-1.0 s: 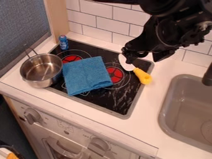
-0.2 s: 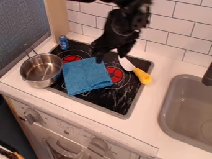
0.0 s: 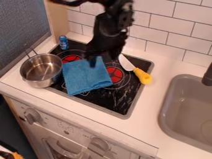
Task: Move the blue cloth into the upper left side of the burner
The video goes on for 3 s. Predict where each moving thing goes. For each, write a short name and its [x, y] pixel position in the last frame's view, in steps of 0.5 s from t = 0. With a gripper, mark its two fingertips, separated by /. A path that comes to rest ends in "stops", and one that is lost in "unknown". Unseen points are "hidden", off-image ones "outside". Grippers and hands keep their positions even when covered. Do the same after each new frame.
blue cloth: [87, 75] [87, 75] [88, 72] [90, 63] [90, 52] [90, 50] [86, 50]
black robot gripper: [92, 67]/[114, 59] [86, 79]/[105, 71] [87, 78]/[106, 70] [90, 67]/[108, 61] [89, 55]/[106, 49] [89, 53]/[106, 48] [84, 54]/[101, 48]

